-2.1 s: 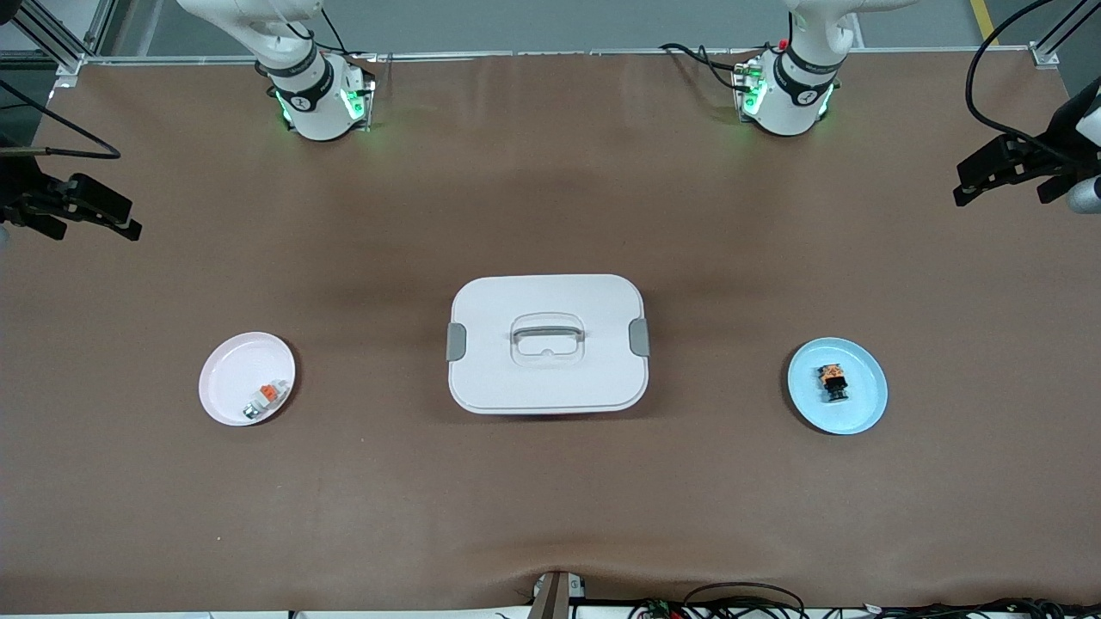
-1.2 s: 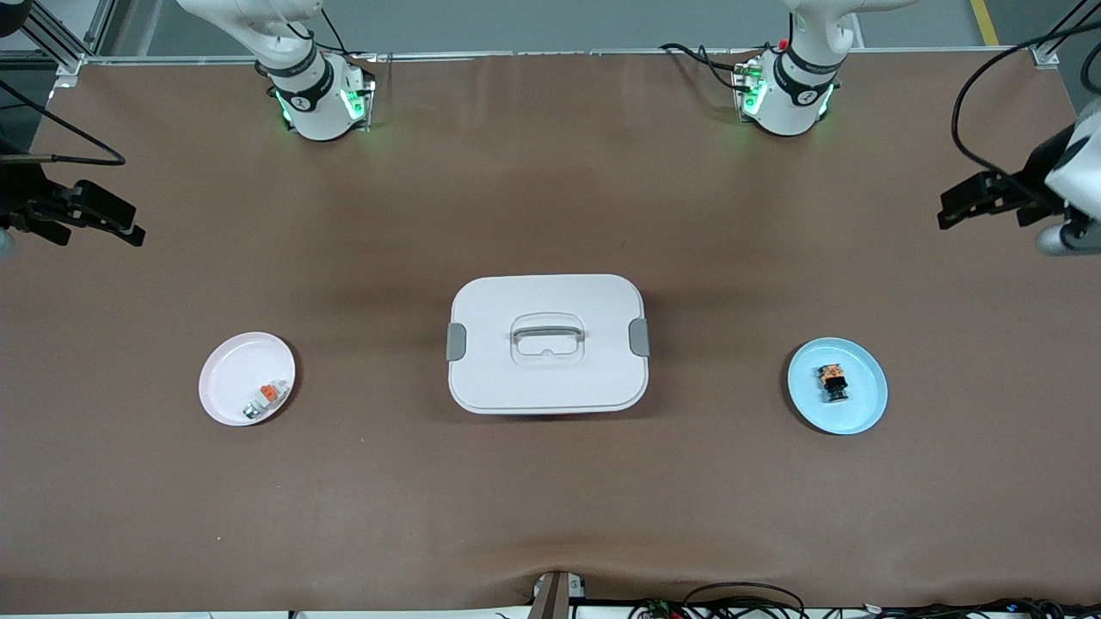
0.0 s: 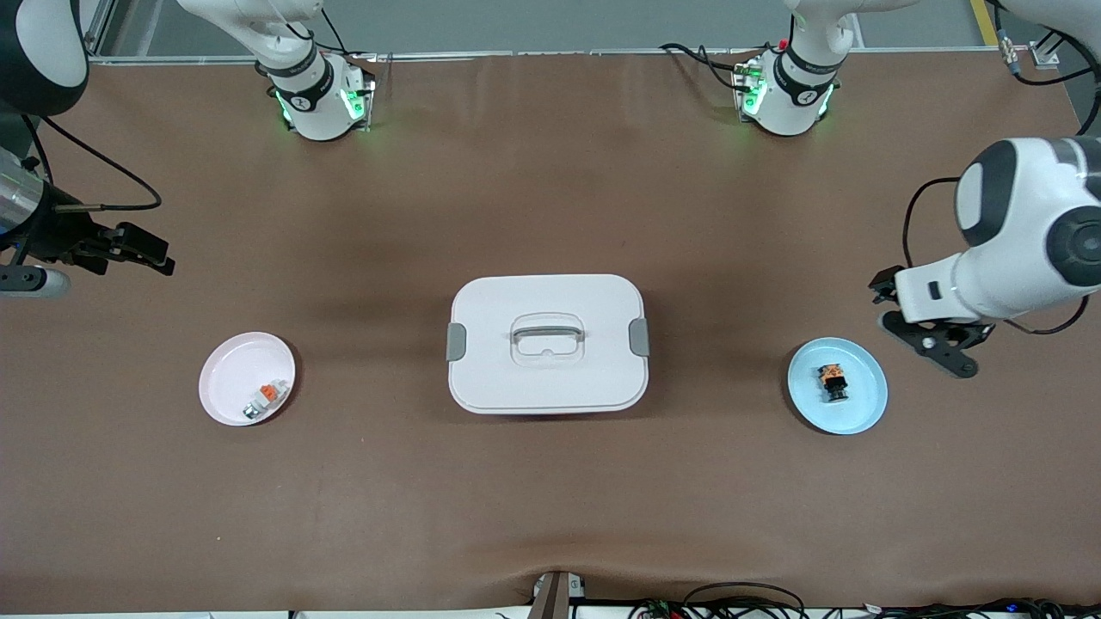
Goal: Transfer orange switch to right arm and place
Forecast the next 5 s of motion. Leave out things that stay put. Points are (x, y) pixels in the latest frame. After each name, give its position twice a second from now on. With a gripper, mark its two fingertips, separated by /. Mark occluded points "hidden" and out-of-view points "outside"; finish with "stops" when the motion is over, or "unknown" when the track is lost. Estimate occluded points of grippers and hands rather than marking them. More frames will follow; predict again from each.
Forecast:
orange and black switch: (833, 382) (833, 382) (833, 382) (833, 382) (833, 382) (833, 382) (833, 382) (833, 384) (833, 389) (773, 380) (662, 335)
robot's left gripper: (879, 300)/(931, 333) (857, 325)/(896, 366) (856, 347)/(885, 390) (851, 355)/(872, 399) (831, 365)/(852, 408) (829, 367)/(847, 410) (831, 367)/(849, 409) (831, 376)/(845, 408) (834, 377)/(849, 414) (774, 365)/(790, 406) (645, 319)/(662, 363)
robot's right gripper: (107, 268)/(168, 268) (102, 261)/(164, 261) (101, 260)/(163, 260) (101, 258)/(163, 259) (88, 251)/(153, 251) (62, 228)/(130, 228) (58, 221)/(127, 221) (43, 217)/(114, 219) (35, 214)/(106, 217) (42, 215)/(113, 216) (53, 215)/(124, 214)

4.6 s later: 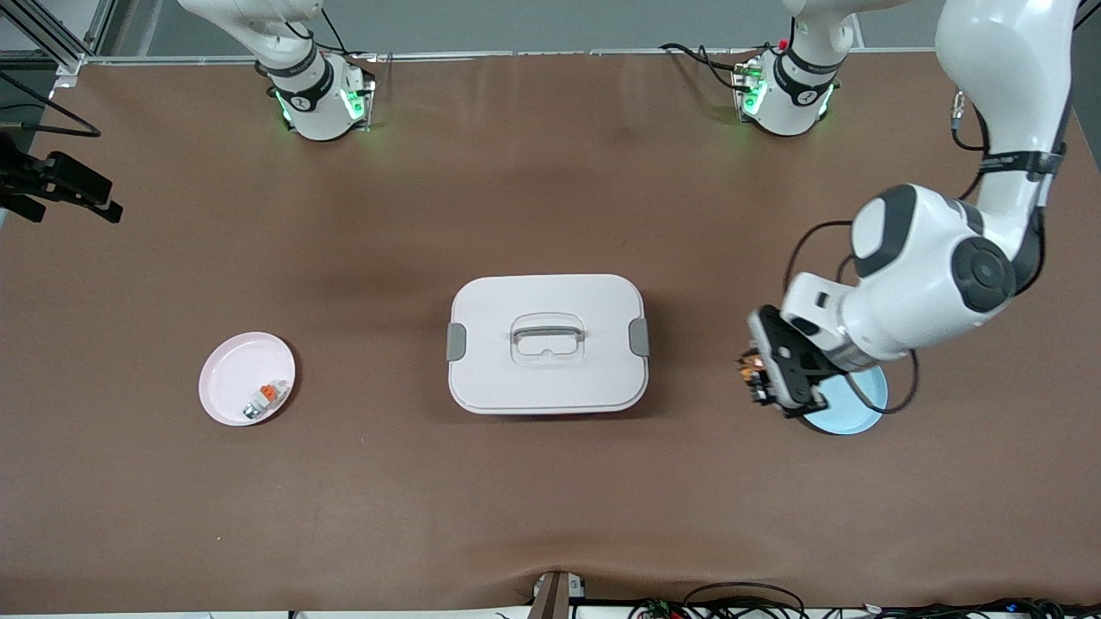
orange and black switch: (755, 377) (635, 324) (545, 280) (492, 249) (448, 223) (453, 226) stops
robot's left gripper: (746, 359)/(762, 401) (622, 307)/(638, 351) (504, 259)/(522, 302) (452, 223)/(473, 266) (443, 212)/(458, 255) (456, 222)/(455, 262) stops
robot's right gripper: (46, 215)/(117, 216) (54, 214)/(125, 213) (60, 213)/(130, 214) (102, 215)/(160, 210) (198, 229)/(223, 220) (291, 219)/(318, 206) (370, 229)/(399, 211) (397, 237)/(428, 217) (425, 237)/(459, 218) (428, 242)/(462, 224) (434, 245)/(468, 229)

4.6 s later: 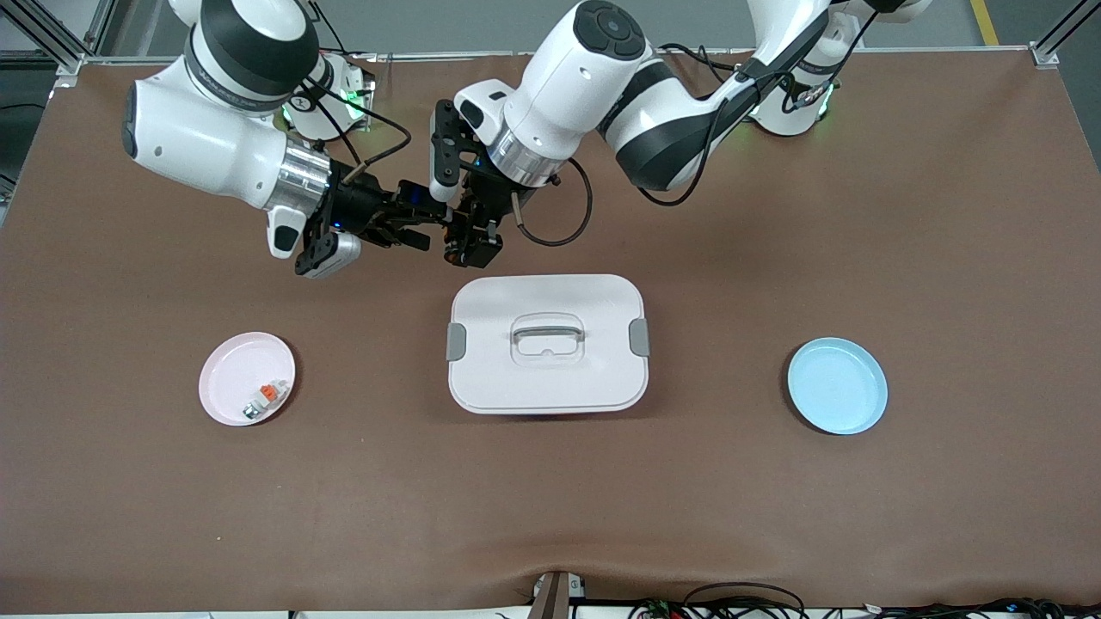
orange and black switch: (458, 229) (459, 230) (460, 231) (461, 232) (465, 237) (459, 248) (419, 266) (338, 292) (268, 312) (232, 328) (229, 342)
robot's left gripper: (455, 223)/(456, 263) (456, 224)/(457, 264) (458, 227)/(459, 267) (459, 227)/(460, 267) (459, 217)/(466, 271) (499, 223)/(511, 280) (578, 228)/(609, 287) (715, 281)/(770, 328) (799, 294)/(868, 315) (923, 318)/(1000, 327) (952, 276)/(1034, 278)
robot's right gripper: (430, 243)/(465, 225) (437, 245)/(468, 230) (456, 242)/(470, 235) (457, 242)/(471, 235) (460, 242)/(472, 237) (460, 243)/(472, 237) (423, 261)/(437, 256) (324, 287)/(340, 280) (254, 308)/(270, 298) (216, 333)/(226, 317) (203, 348)/(209, 331)

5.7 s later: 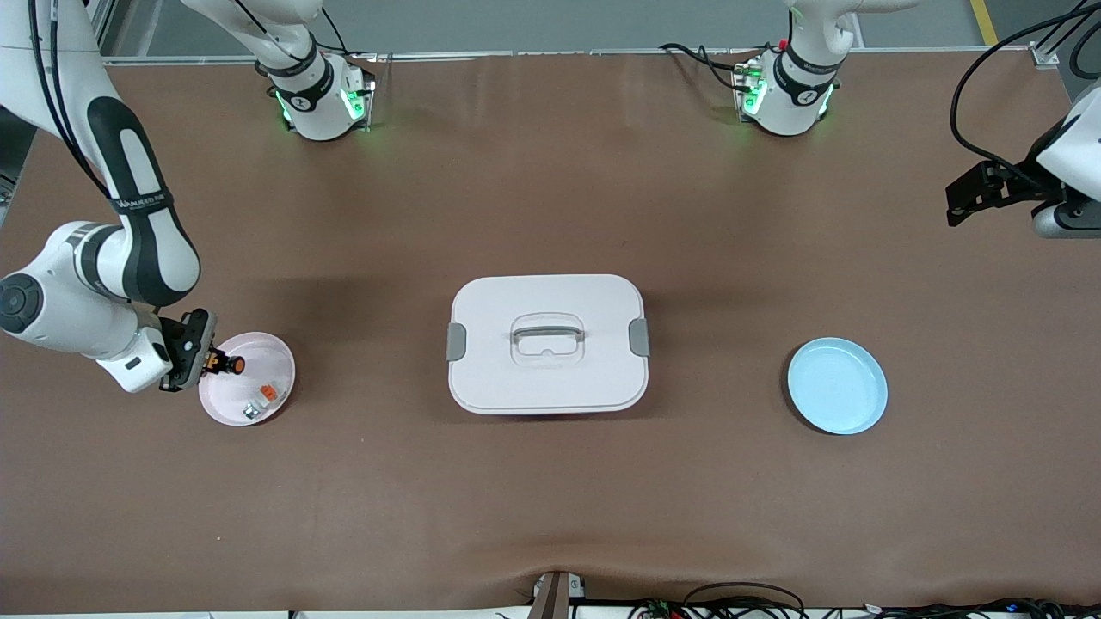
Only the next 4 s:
robot's left gripper: (952, 221)/(1031, 220) (951, 222)/(1030, 222) (944, 231)/(1021, 232) (951, 240)/(1028, 240) (957, 244)/(1034, 243) (965, 234)/(1042, 232) (973, 230)/(1052, 228) (964, 235)/(1041, 233) (932, 222)/(1009, 224)
robot's right gripper: (212, 370)/(217, 354) (216, 378)/(221, 362) (221, 379)/(226, 364) (212, 391)/(224, 355) (184, 394)/(207, 349) (138, 365)/(182, 333) (94, 319)/(149, 314) (65, 301)/(122, 306) (40, 260)/(102, 263)

